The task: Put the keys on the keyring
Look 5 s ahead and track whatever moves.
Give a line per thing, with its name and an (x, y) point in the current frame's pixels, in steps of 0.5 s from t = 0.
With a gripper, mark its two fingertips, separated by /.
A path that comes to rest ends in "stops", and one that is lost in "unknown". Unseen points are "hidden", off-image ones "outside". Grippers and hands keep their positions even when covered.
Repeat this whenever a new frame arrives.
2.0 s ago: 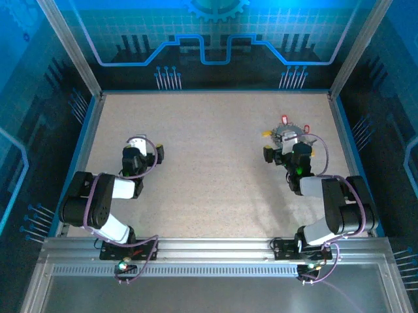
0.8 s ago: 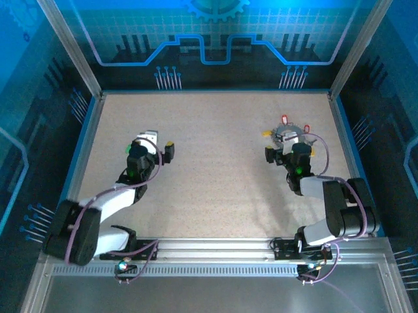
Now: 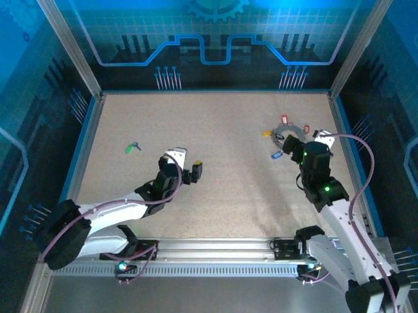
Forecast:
large metal keyring with tagged keys: (289, 137) (289, 137) (289, 137) (289, 137) (289, 137) (289, 137) (285, 139) (271, 147) (246, 159) (227, 165) (223, 173)
robot's left gripper: (174, 157)/(197, 162) (172, 156)/(195, 161) (180, 157)/(202, 164) (183, 157)/(204, 164) (185, 156)/(207, 164) (186, 156)/(207, 164) (186, 156)/(208, 164) (185, 157)/(207, 164) (177, 157)/(199, 163) (194, 158)/(204, 170) (202, 171)/(204, 182)
robot's right gripper: (294, 137)/(318, 148) (292, 147)/(303, 154) (295, 146)/(300, 150) (293, 148)/(298, 151) (292, 149)/(295, 151) (292, 148)/(293, 149) (293, 148)/(293, 149) (264, 151)/(264, 151) (229, 157)/(229, 157) (218, 163)/(218, 163) (223, 171)/(224, 171)

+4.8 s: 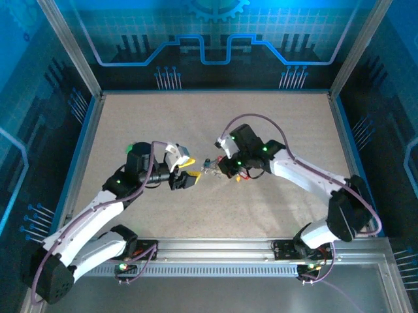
large metal keyring with tagged keys: (223, 168) (223, 181) (223, 191) (222, 193) (221, 194) (221, 195) (220, 194) (220, 193) (220, 193) stops
robot's left gripper: (194, 161)/(200, 174) (209, 173)/(209, 183) (216, 178)/(216, 186) (219, 180)/(219, 188) (222, 181)/(222, 184) (222, 183)/(222, 183) (221, 181)/(221, 182) (220, 181)/(220, 182) (220, 180)/(220, 180) stops
robot's right gripper: (220, 167)/(220, 167) (226, 177)/(226, 177) (224, 176)/(224, 176) (221, 180)/(221, 180) (221, 180)/(221, 180) (229, 181)/(231, 175) (230, 178)/(230, 175) (226, 191)/(226, 189) (229, 190)/(230, 184) (222, 199)/(222, 177) (223, 199)/(221, 183)

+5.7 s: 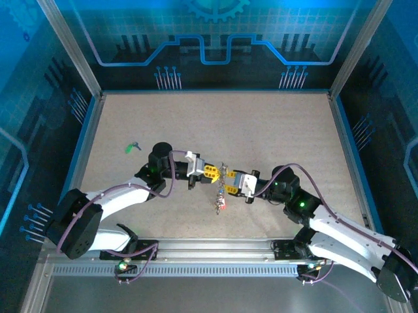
large metal keyring with tagged keys: (221, 187) (219, 188) (220, 188) (220, 187) (219, 186) (217, 181) (216, 179) (214, 181) (212, 185) stops
robot's left gripper: (221, 175)/(221, 175) (220, 175)/(220, 175) (219, 175)/(219, 176) (219, 176)/(219, 176) (219, 175)/(219, 176) (215, 167)/(215, 167) (213, 167)/(213, 168) (214, 170)/(213, 170) (213, 171)/(213, 172) (213, 173)/(213, 174) (209, 158)/(210, 178)
robot's right gripper: (225, 184)/(227, 176) (222, 189)/(224, 178) (223, 194)/(223, 185) (224, 194)/(224, 186) (224, 184)/(226, 174) (223, 180)/(227, 167) (215, 176)/(218, 168) (215, 173)/(216, 168) (214, 174)/(215, 169) (214, 173)/(214, 173) (214, 175)/(214, 175)

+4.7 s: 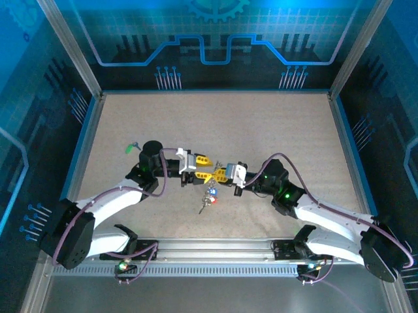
large metal keyring with tagged keys: (212, 185) (216, 187) (215, 185) (213, 184) (214, 185) (216, 186) (218, 185) (224, 183) (228, 184) (223, 188) (218, 191)
key with green tag: (133, 147) (133, 147) (133, 147) (133, 147) (134, 147) (135, 147) (161, 151) (203, 164) (216, 170) stops
robot's left gripper: (213, 165)/(213, 176) (206, 158)/(207, 179) (188, 133)/(200, 150) (136, 130)/(154, 123) (132, 136)/(148, 128) (134, 143)/(150, 134) (164, 148)/(180, 142) (214, 164)/(231, 162) (217, 139)/(234, 139) (198, 153)/(204, 165) (209, 177)/(209, 185)
robot's right gripper: (214, 174)/(214, 174) (217, 175)/(217, 175) (218, 174)/(218, 174) (216, 172)/(217, 172) (217, 173)/(217, 173) (217, 173)/(217, 173) (219, 174)/(219, 173) (225, 170)/(225, 169) (233, 171)/(233, 171) (225, 176)/(225, 176) (221, 178)/(221, 178)

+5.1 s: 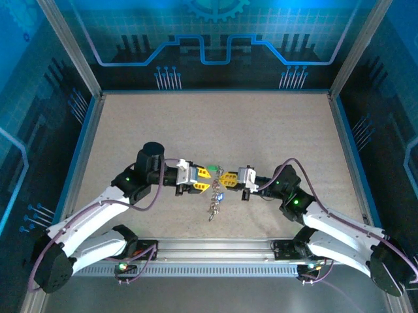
large metal keyring with tagged keys: (217, 192) (212, 196) (212, 194) (210, 195) (204, 199) (199, 189) (200, 191) (200, 191) (200, 191) (201, 189) (203, 187)
key with green tag: (216, 170) (216, 170) (216, 170) (216, 170) (216, 170) (216, 170) (216, 170) (215, 170) (213, 169) (217, 165) (220, 162)
robot's left gripper: (210, 177)/(210, 186) (212, 181)/(211, 185) (210, 184)/(210, 184) (208, 186)/(208, 187) (203, 188)/(203, 188) (197, 179)/(197, 179) (197, 179)/(197, 179) (197, 179)/(197, 179) (197, 179)/(197, 179) (197, 179)/(197, 179) (200, 174)/(200, 175)
robot's right gripper: (220, 179)/(220, 179) (212, 182)/(212, 182) (211, 184)/(212, 183) (220, 175)/(225, 160) (226, 145)/(235, 144) (216, 155)/(222, 155) (218, 166)/(224, 167) (215, 168)/(219, 168) (215, 168)/(217, 168) (215, 167)/(215, 167) (220, 152)/(220, 152)

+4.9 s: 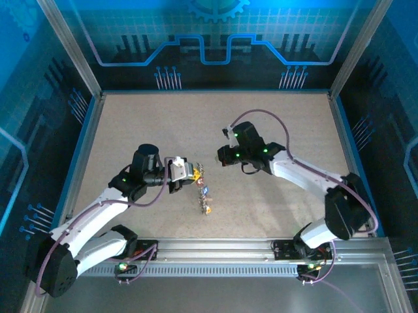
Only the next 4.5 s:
key with green tag: (221, 160) (215, 168) (212, 169) (208, 171) stops
robot's right gripper: (219, 155)/(219, 155) (217, 164)/(217, 163) (210, 167)/(210, 167) (208, 168)/(208, 168) (208, 168)/(208, 168) (209, 167)/(209, 167) (215, 165)/(215, 165) (212, 166)/(212, 166) (206, 169)/(206, 169) (206, 166)/(207, 166)

